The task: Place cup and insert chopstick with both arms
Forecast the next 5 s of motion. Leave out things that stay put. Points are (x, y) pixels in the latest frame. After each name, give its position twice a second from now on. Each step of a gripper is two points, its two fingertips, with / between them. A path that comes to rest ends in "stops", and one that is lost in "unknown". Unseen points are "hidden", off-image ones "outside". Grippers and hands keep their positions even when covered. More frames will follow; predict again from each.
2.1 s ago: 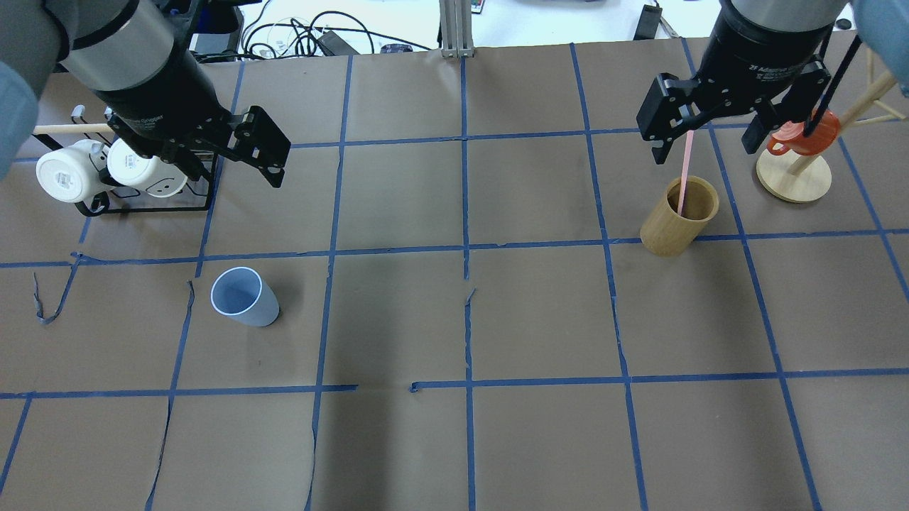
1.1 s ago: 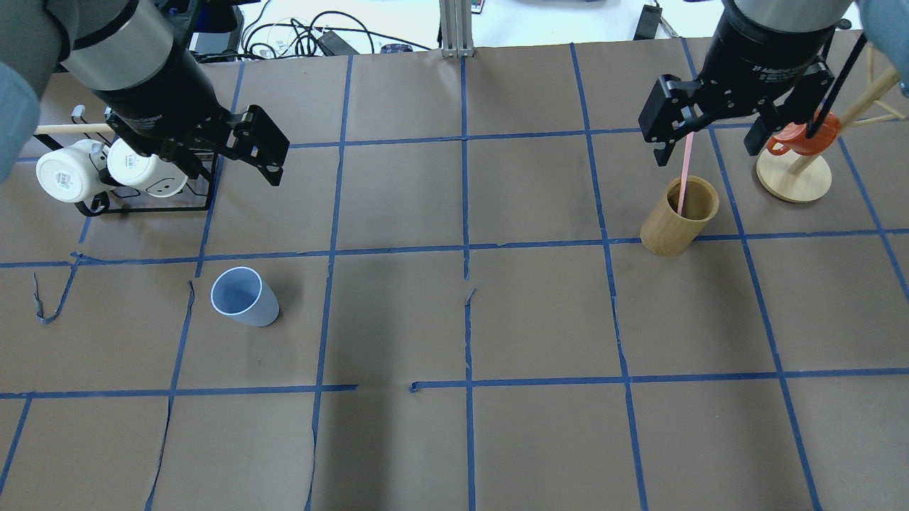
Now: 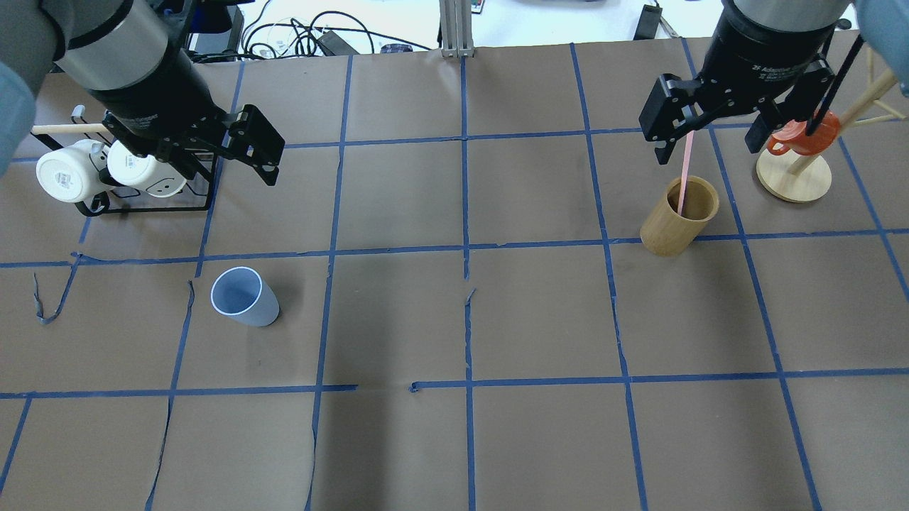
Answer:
light blue cup: (246, 297) (246, 297) (246, 297) (246, 297) (246, 297) (246, 297) (255, 285) (285, 243) (391, 185) (448, 195) (463, 206)
robot's left gripper: (197, 174)/(271, 178) (196, 174)/(271, 178) (196, 174)/(271, 178) (200, 178)/(273, 182) (228, 231)/(289, 238) (232, 291)/(281, 297) (259, 298)/(270, 300) (300, 250)/(303, 250) (411, 178)/(414, 178) (474, 193)/(477, 192) (456, 189)/(490, 184)
robot's right gripper: (662, 157)/(745, 148) (661, 156)/(744, 147) (662, 157)/(745, 148) (668, 138)/(748, 128) (705, 122)/(777, 112) (674, 135)/(734, 129) (655, 141)/(702, 137) (679, 145)/(701, 142) (685, 140)/(697, 139) stops

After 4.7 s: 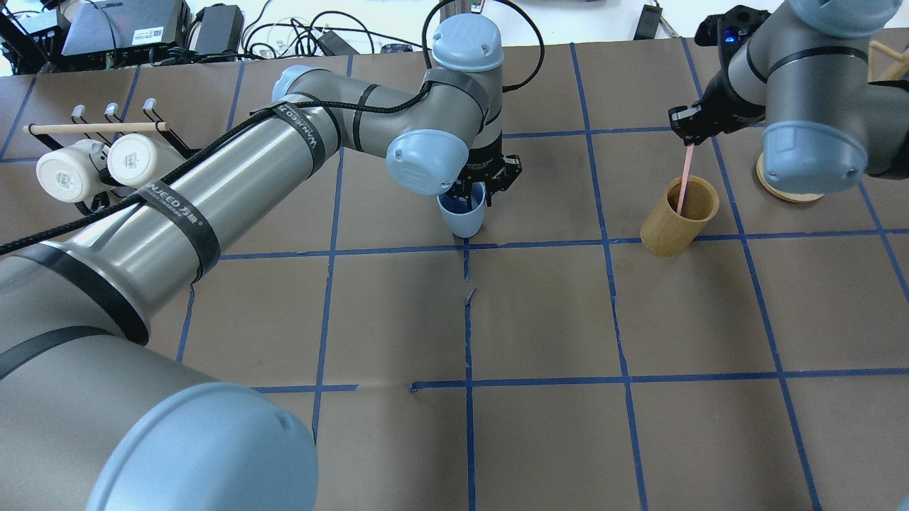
pink chopstick: (686, 177) (694, 169) (713, 147) (712, 103) (608, 105) (529, 118) (493, 125) (478, 129) (473, 141) (481, 170) (483, 175)
robot's left gripper: (472, 201)/(482, 200) (420, 169)/(472, 162) (335, 191)/(410, 183) (287, 193)/(361, 188) (214, 159)/(288, 151) (208, 160)/(283, 155) (211, 164)/(285, 160) (209, 170)/(284, 165) stops
robot's right gripper: (686, 139)/(695, 138) (695, 127)/(701, 126) (719, 89)/(725, 88) (731, 23)/(738, 23) (604, 30)/(611, 29) (523, 65)/(528, 65) (498, 65)/(504, 65) (481, 73)/(487, 73) (481, 89)/(487, 89) (475, 97)/(504, 100) (490, 106)/(556, 112)

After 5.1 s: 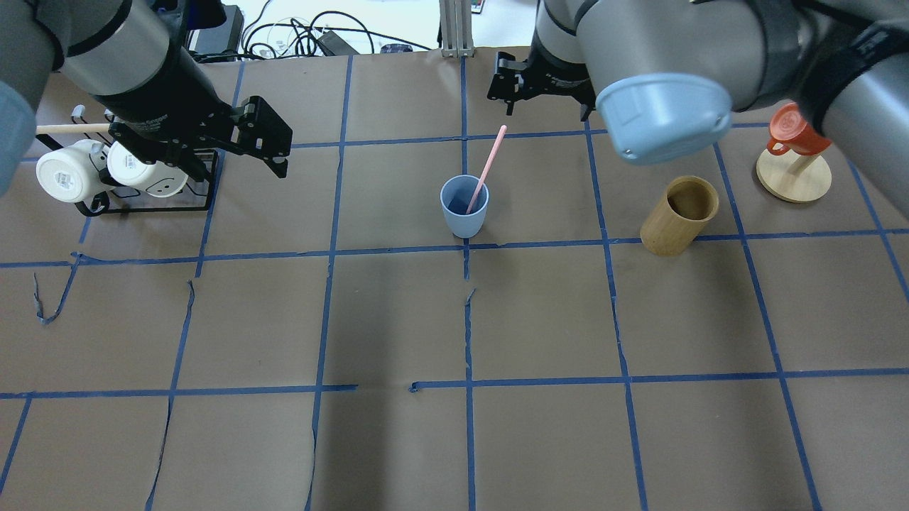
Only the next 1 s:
robot's right gripper: (513, 107)/(580, 114) (613, 142)/(686, 148) (638, 172)/(715, 173)

